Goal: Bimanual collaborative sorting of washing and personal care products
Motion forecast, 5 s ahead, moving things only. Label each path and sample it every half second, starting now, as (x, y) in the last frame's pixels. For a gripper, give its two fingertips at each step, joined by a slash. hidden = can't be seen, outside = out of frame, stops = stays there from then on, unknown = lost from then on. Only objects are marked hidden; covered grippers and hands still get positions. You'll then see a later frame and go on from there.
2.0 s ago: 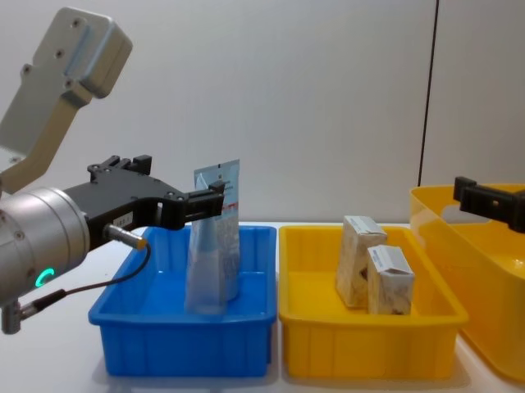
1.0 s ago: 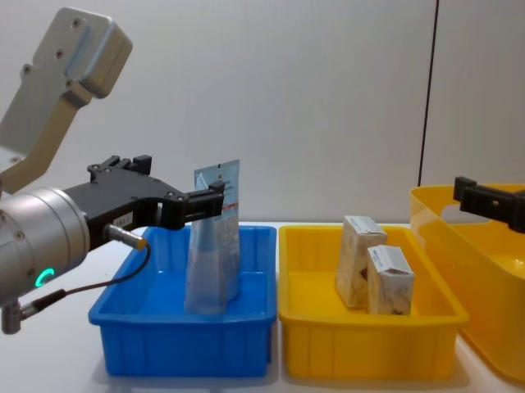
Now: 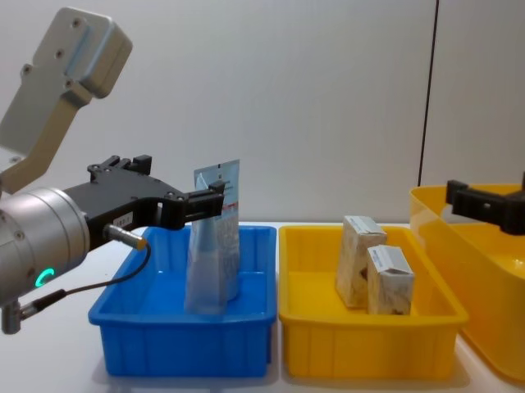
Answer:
small beige carton: (390, 287) (390, 287) (390, 287) (390, 287) (390, 287) (386, 286) (381, 285) (378, 253) (374, 221) (372, 202) hidden
right gripper: (453, 193)/(523, 184) (421, 188)/(495, 177) (389, 183)/(465, 169) (376, 214)/(451, 199) (358, 262)/(425, 246) (350, 280)/(409, 265) (345, 289)/(397, 276) (348, 251)/(395, 240) (352, 213)/(393, 205) (354, 191)/(392, 183) outside

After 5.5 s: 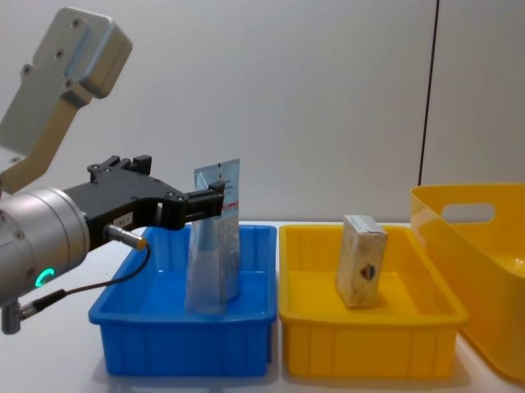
large yellow basket with handles: (491, 272) (502, 262) (510, 267) stops
left gripper: (144, 166)/(218, 198) (144, 166)/(218, 198) (144, 166)/(218, 198) (144, 166)/(218, 198) (144, 166)/(218, 199) (153, 190)/(223, 219) (167, 212)/(232, 233) (171, 210)/(234, 232) (179, 210)/(226, 226) (195, 216)/(211, 220) (196, 216)/(209, 220)

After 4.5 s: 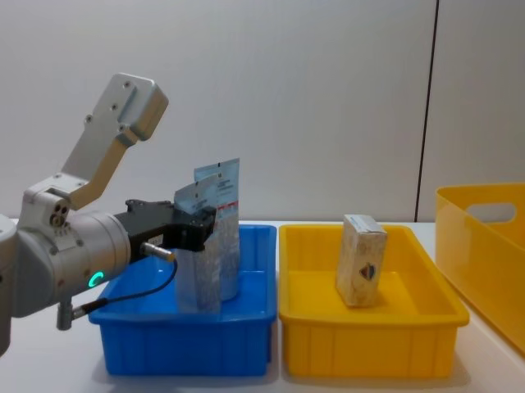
light blue tube: (199, 250) (197, 250) (185, 235) (163, 177) (145, 85) (163, 22) (205, 22) (245, 30) (282, 33) (319, 36) (334, 41)
left gripper: (195, 216)/(211, 220) (196, 216)/(209, 220) (189, 193)/(201, 196) (169, 136)/(181, 139) (153, 44)/(165, 48) outside (218, 0)/(231, 0) (241, 0)/(253, 0) (278, 0)/(290, 0) (315, 0)/(327, 0) (330, 0)/(342, 0)
right gripper: outside outside outside outside outside outside outside outside outside (474, 207)/(523, 188) (453, 197)/(508, 177)

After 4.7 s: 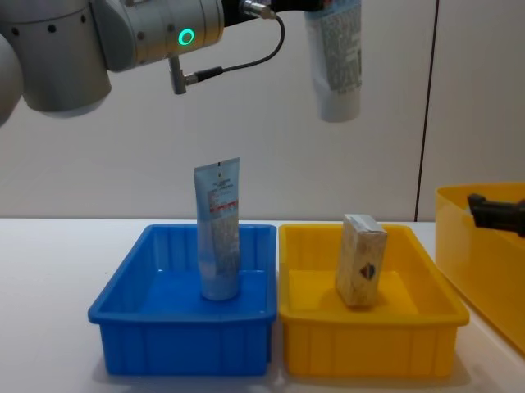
light blue tube: (334, 38) (334, 44) (334, 50) (335, 56) (338, 65) (344, 76) (348, 85) (345, 89) (343, 89) (345, 88) (351, 91)
left gripper: (330, 0)/(341, 0) (330, 0)/(342, 0) (331, 0)/(342, 0) (331, 0)/(343, 0) (336, 4)/(347, 7) (343, 16)/(354, 20) (346, 27)/(357, 31) (343, 33)/(354, 37) (339, 36)/(350, 40) (337, 38)/(349, 42) (331, 38)/(356, 42)
right gripper: (474, 207)/(523, 188) (438, 190)/(497, 169) (403, 172)/(469, 149) (367, 160)/(439, 136) (345, 160)/(415, 136) (335, 156)/(404, 133) (329, 156)/(396, 132) (325, 156)/(387, 133) (328, 153)/(379, 133) (334, 148)/(373, 133) (338, 149)/(376, 135)

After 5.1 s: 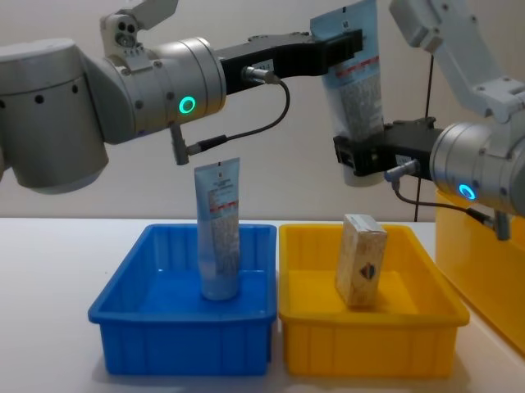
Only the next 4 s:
light blue tube: (353, 92) (376, 90) (445, 84) (506, 83) (518, 97) (520, 114) (521, 132) (521, 208) (521, 234)
left gripper: (330, 38)/(358, 42) (313, 38)/(371, 42) stops
right gripper: (339, 149)/(377, 136) (364, 143)/(400, 131) (433, 132)/(467, 122) (501, 125)/(516, 117) outside outside outside outside outside

